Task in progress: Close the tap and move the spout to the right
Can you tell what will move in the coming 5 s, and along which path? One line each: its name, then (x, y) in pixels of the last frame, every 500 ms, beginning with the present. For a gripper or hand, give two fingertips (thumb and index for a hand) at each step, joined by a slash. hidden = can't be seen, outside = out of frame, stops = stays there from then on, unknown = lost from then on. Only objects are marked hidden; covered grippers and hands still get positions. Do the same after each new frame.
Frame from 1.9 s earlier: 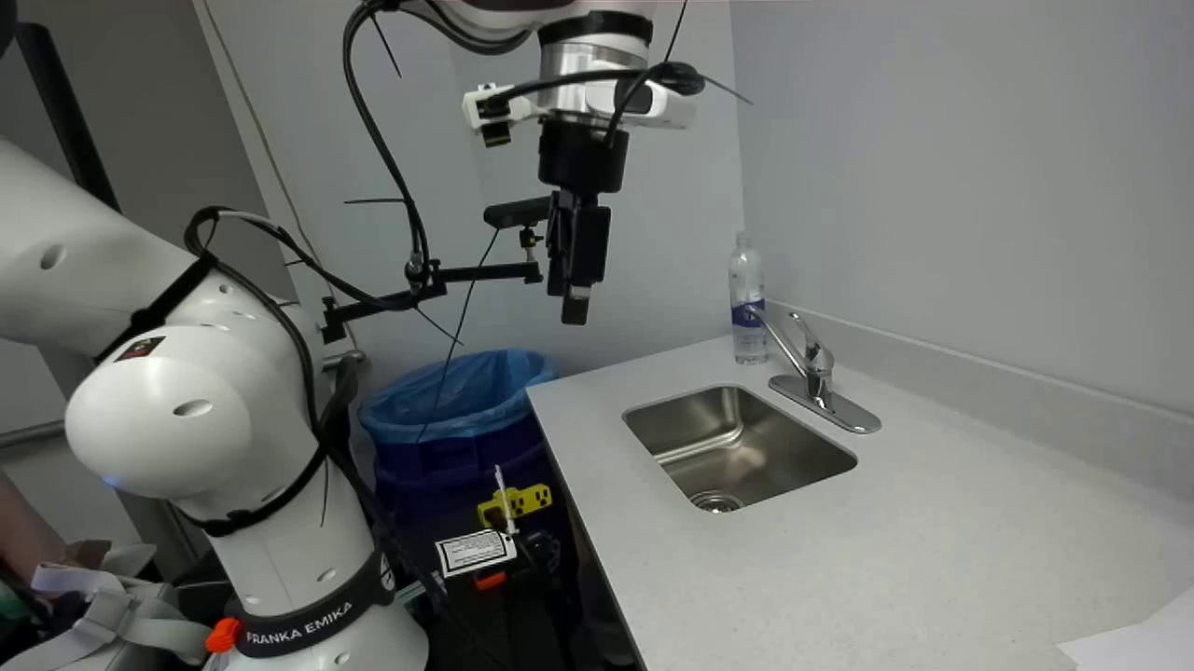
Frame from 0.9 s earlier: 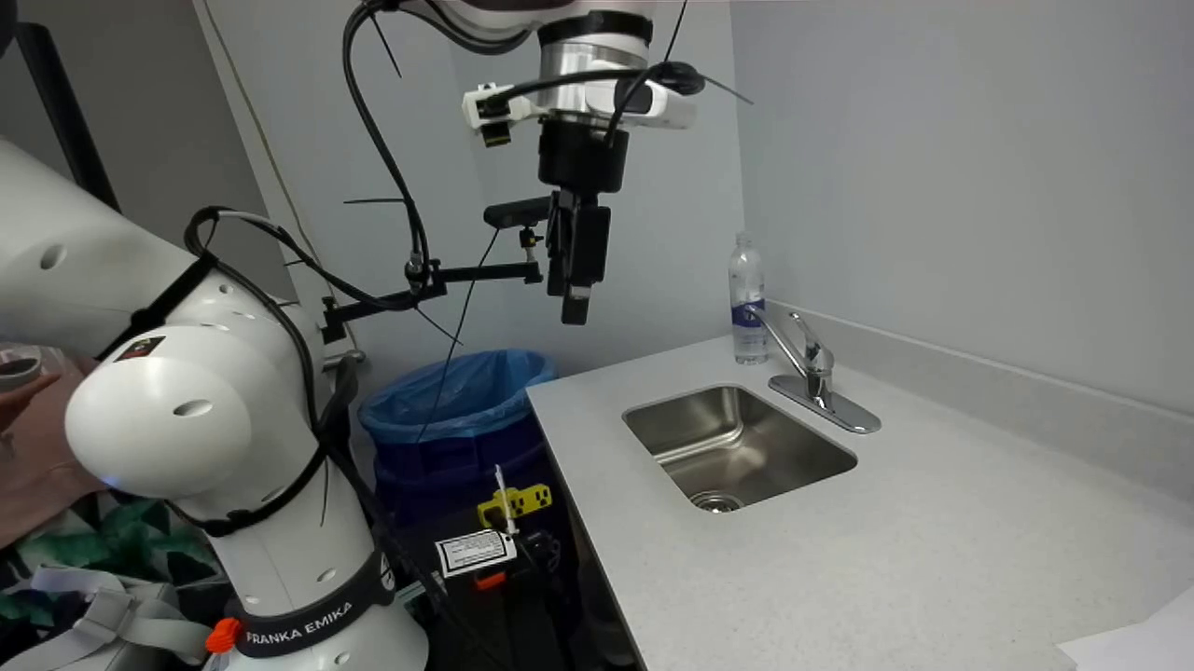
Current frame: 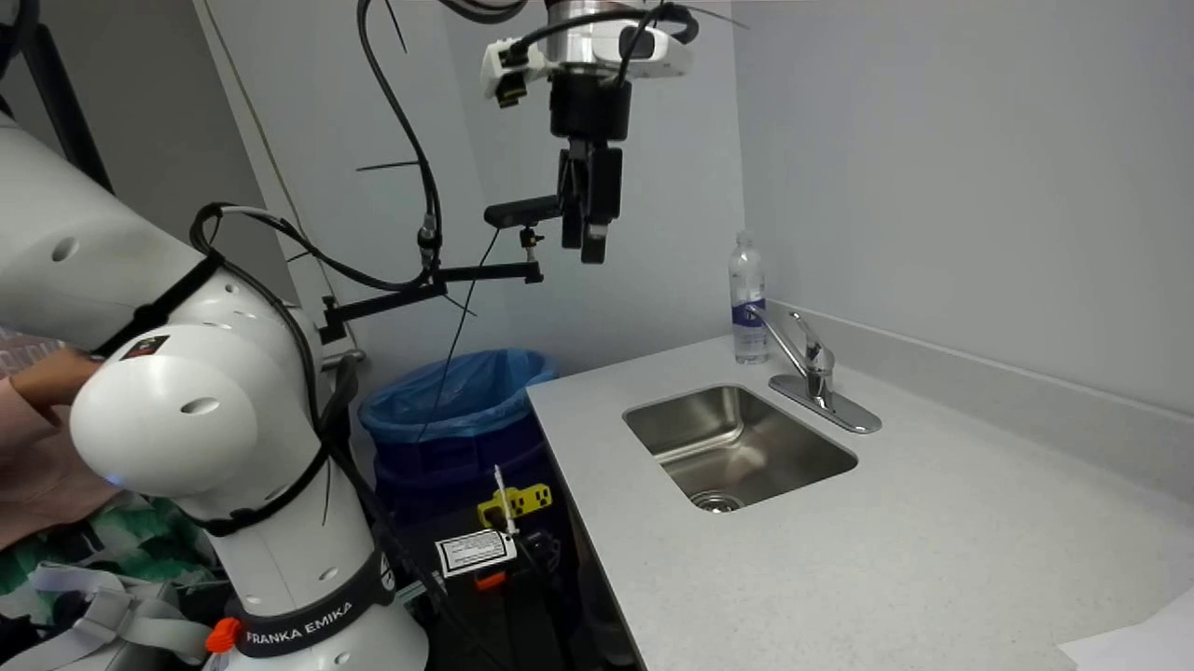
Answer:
human hand holding controller: (90, 362)/(108, 376) outside outside outside outside outside (356, 372)/(373, 381) (363, 391)/(382, 400) (356, 393)/(376, 400) outside outside
gripper: (593, 264)/(574, 251) (639, 179)/(614, 184) (652, 175)/(626, 180) (695, 168)/(663, 175) (748, 194)/(711, 199) (801, 222)/(766, 228) (834, 256)/(798, 259) (843, 284)/(808, 284) (855, 303)/(820, 302) (844, 313)/(811, 310) (833, 329)/(802, 325)

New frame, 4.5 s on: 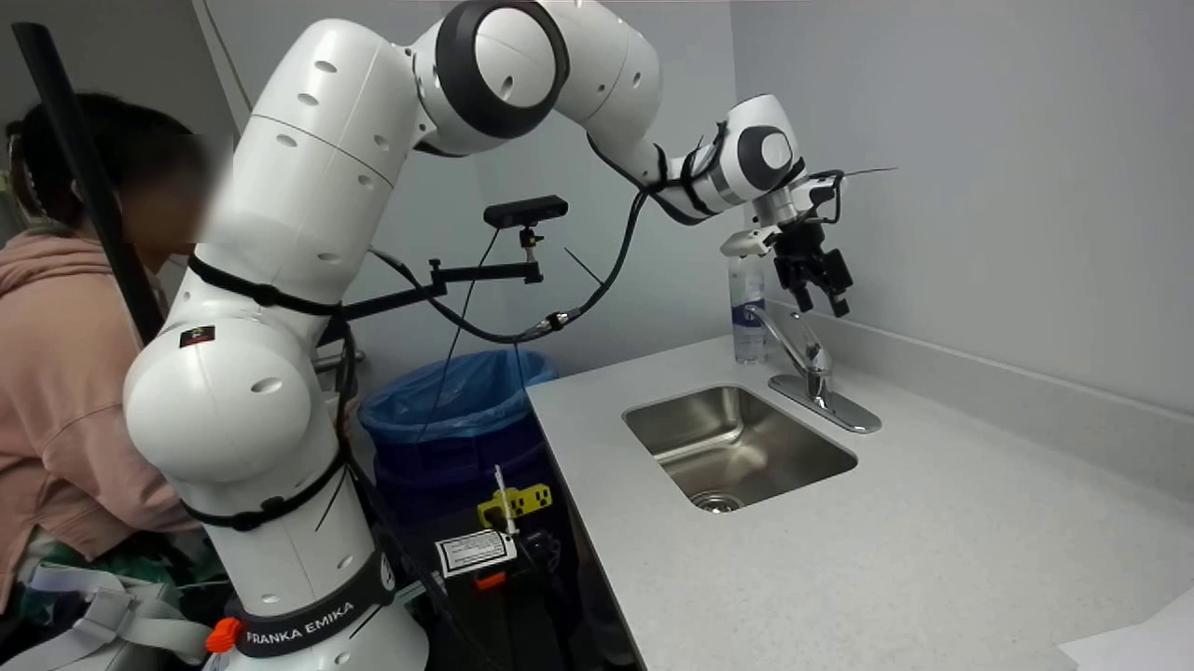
human hand holding controller: outside outside outside (326, 376)/(341, 386) (332, 367)/(348, 371) (343, 349)/(361, 343) outside outside outside outside outside
gripper: (843, 314)/(810, 310) (833, 330)/(802, 326) (817, 352)/(786, 347) (816, 352)/(786, 347) (822, 319)/(792, 315) (823, 275)/(793, 273) (797, 259)/(767, 255) (797, 259)/(767, 256) (798, 263)/(767, 260) (801, 272)/(767, 270) (799, 284)/(784, 282)

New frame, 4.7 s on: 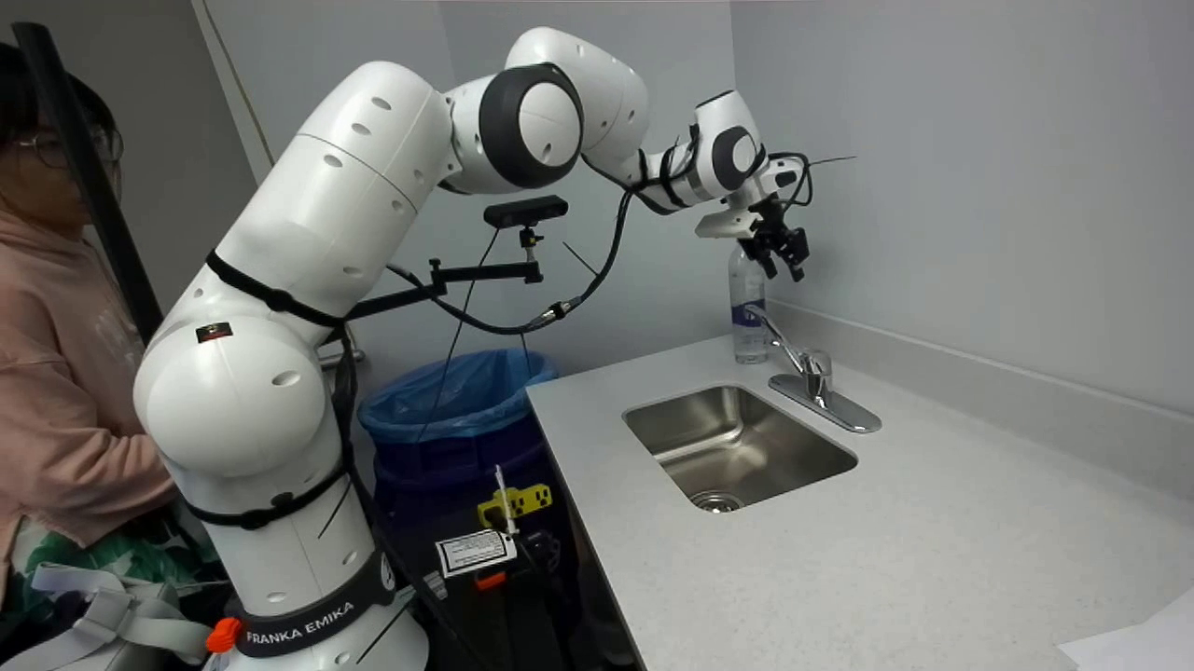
gripper: (800, 278)/(774, 276) (793, 288)/(789, 287) (778, 296)/(778, 296) (770, 307)/(769, 307) (764, 309)/(764, 309) (758, 311)/(758, 311) (758, 310)/(758, 310) (758, 309)/(757, 309) (754, 311)/(754, 311) (760, 290)/(760, 290) (766, 282)/(765, 282)

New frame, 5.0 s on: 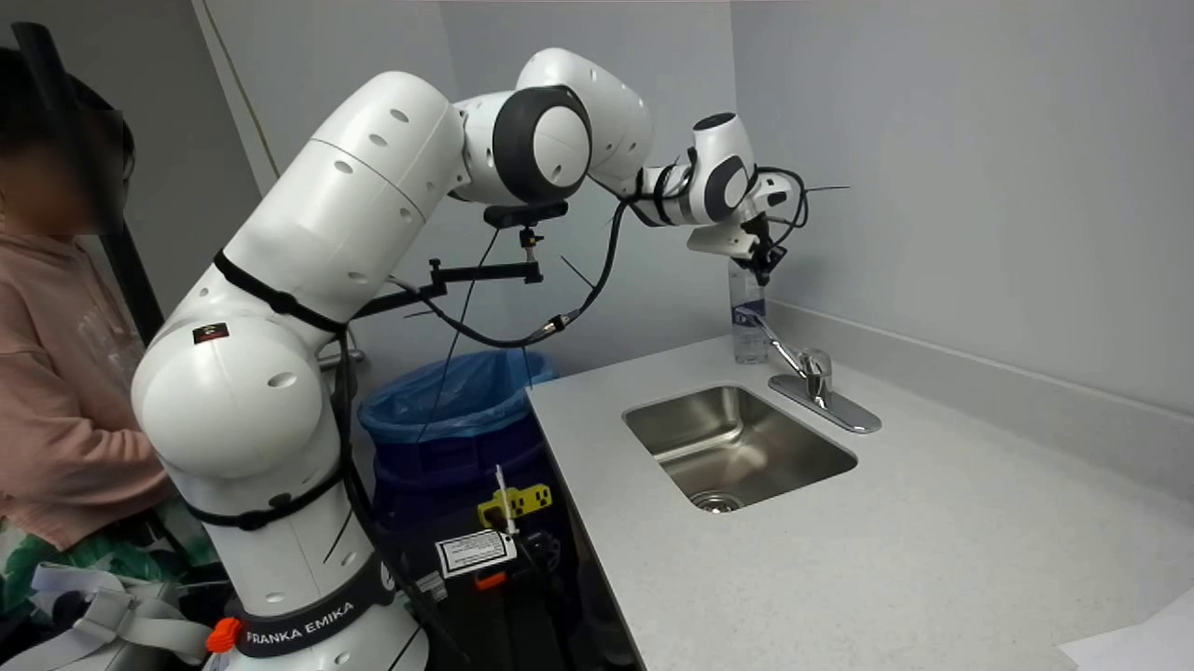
chrome tap spout: (776, 341) (775, 341) (774, 341) (772, 342) (769, 344) (766, 345) (761, 348) (758, 352) stops
human hand holding controller: outside outside outside outside outside (147, 432)/(177, 450) (107, 430)/(144, 451) (76, 426)/(116, 442) (56, 419)/(98, 439) (42, 431)/(86, 450) (53, 444)/(97, 466)
gripper: (766, 282)/(765, 282) (763, 302)/(763, 302) (760, 316)/(760, 316) (751, 316)/(751, 316) (747, 317)/(747, 316) (745, 322)/(745, 322) (745, 334)/(745, 334) (741, 339)/(741, 339) (735, 344)/(735, 344) (719, 344)/(718, 344) (707, 347)/(707, 347)

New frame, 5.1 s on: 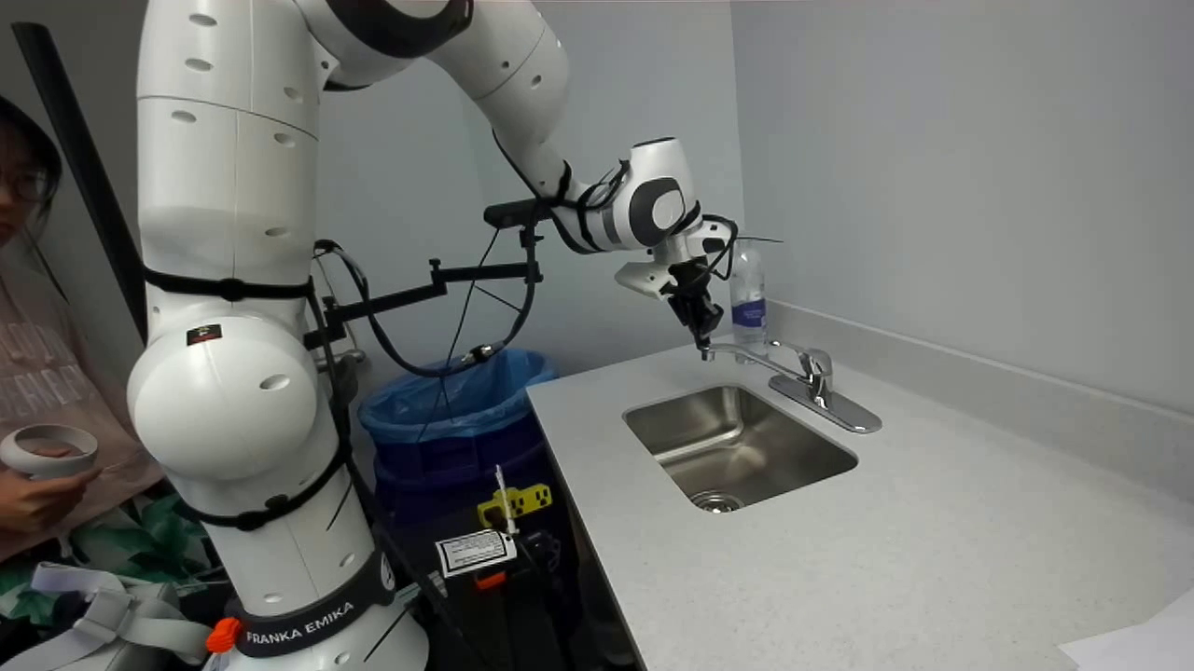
human hand holding controller: (58, 447)/(101, 470) (59, 452)/(103, 474) (60, 457)/(104, 479) (58, 445)/(105, 469) (57, 397)/(105, 418) (50, 354)/(99, 374) (58, 335)/(108, 351) (66, 315)/(118, 329) (54, 302)/(108, 315) (18, 304)/(72, 318) (8, 305)/(66, 309)
gripper: (705, 348)/(705, 347) (701, 350)/(701, 350) (702, 351)/(702, 351) (703, 351)/(702, 351) (702, 351)/(702, 351) (705, 351)/(705, 351) (709, 349)/(708, 349) (711, 339)/(711, 339) (758, 244)/(757, 244) (763, 224)/(763, 224) (755, 225)/(752, 225)

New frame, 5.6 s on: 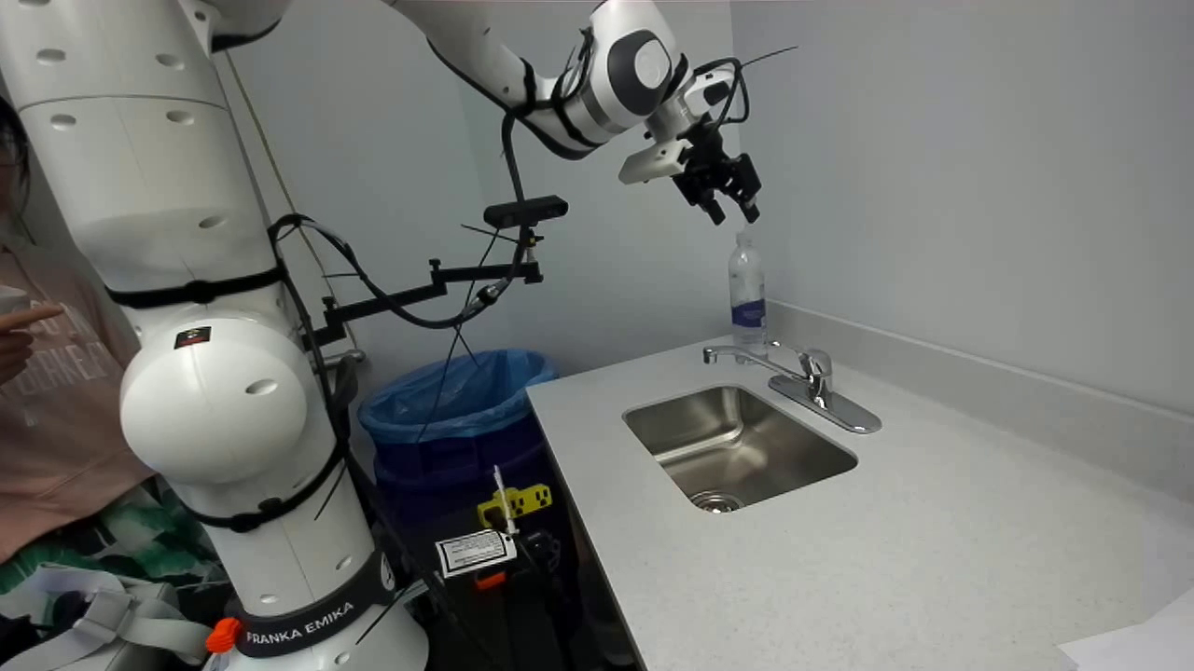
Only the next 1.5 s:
gripper: (754, 218)/(723, 221) (753, 218)/(713, 223) (744, 222)/(705, 226) (736, 225)/(698, 226)

